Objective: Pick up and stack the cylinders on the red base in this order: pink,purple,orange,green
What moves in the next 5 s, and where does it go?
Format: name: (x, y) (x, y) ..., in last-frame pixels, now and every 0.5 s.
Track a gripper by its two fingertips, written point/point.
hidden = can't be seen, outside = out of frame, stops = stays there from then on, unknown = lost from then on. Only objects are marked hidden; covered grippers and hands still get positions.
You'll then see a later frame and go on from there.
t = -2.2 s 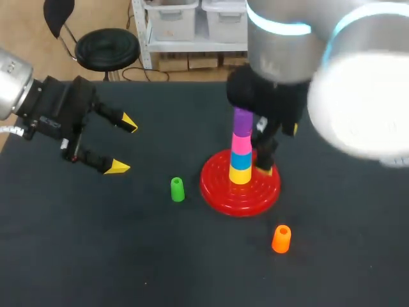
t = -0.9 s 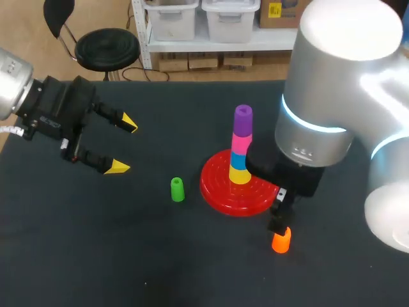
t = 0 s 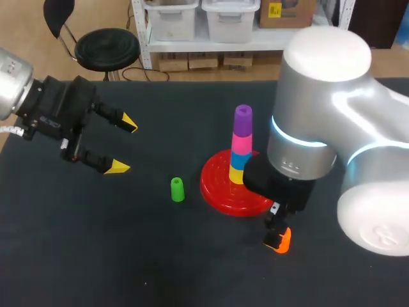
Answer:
orange cylinder: (281, 239) (282, 238) (283, 236) (285, 209) (288, 176) (291, 143) (267, 110) (244, 83) (246, 82) (248, 89) (248, 92)
robot's right gripper: (273, 244)/(290, 211) (273, 245)/(290, 213) (277, 238)/(287, 220) (278, 233)/(283, 223) (283, 210)/(289, 198) (288, 153)/(294, 140) (261, 97)/(267, 83) (239, 83)/(244, 70) (238, 82)/(244, 72) (243, 90)/(249, 79) (243, 93)/(248, 83)

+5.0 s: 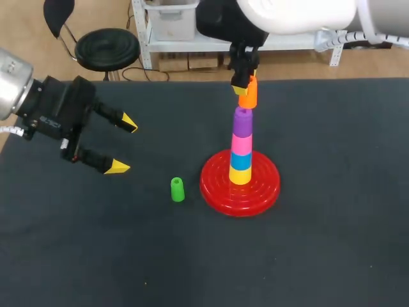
orange cylinder: (248, 92) (247, 93) (245, 94) (244, 96) (245, 97) (244, 98) (244, 98) (245, 100) stops
robot's right gripper: (243, 93)/(248, 83) (239, 92)/(244, 82) (239, 95)/(244, 84) (240, 97)/(245, 86) (239, 96)/(244, 86) (240, 99)/(244, 88) (239, 99)/(244, 88) (240, 100)/(244, 89) (240, 102)/(244, 92) (240, 103)/(245, 93) (236, 106)/(248, 81)

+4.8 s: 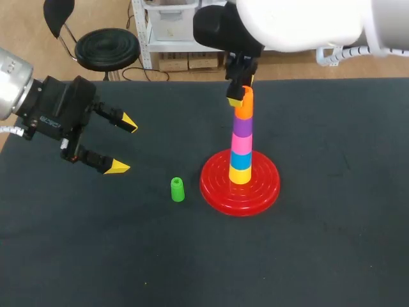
robot's right gripper: (238, 104)/(246, 87) (223, 107)/(236, 72) (202, 126)/(212, 89) (198, 151)/(206, 115) (197, 173)/(205, 139) (191, 191)/(198, 157) (183, 203)/(191, 169) (182, 206)/(189, 173) (177, 207)/(184, 173) (175, 210)/(180, 177) (172, 212)/(177, 179)

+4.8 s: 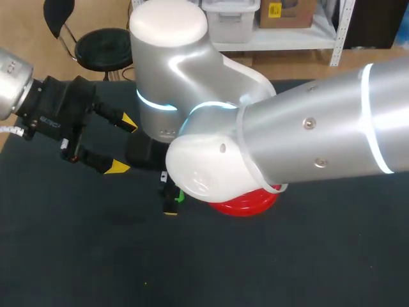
green cylinder: (178, 190) (178, 190) (178, 190) (177, 191) (177, 193) (177, 193) (179, 191) (186, 177) (196, 154) (205, 127) (215, 97)
robot's right gripper: (172, 211)/(177, 177) (172, 211)/(177, 178) (175, 208)/(180, 175) (174, 209)/(179, 176) (176, 201)/(178, 185) (176, 197)/(177, 187) (179, 193)/(181, 184) (185, 184)/(187, 174) (195, 159)/(197, 149) (205, 124)/(208, 113) (212, 77)/(216, 66)

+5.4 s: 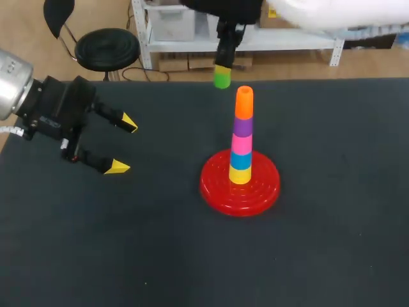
green cylinder: (223, 74) (246, 73) (251, 77) (250, 77) (246, 80) stops
robot's right gripper: (224, 70)/(228, 60) (248, 69)/(251, 59) (255, 75)/(258, 66) (248, 70)/(251, 62) (246, 75)/(249, 67) (246, 76)/(248, 69) stops

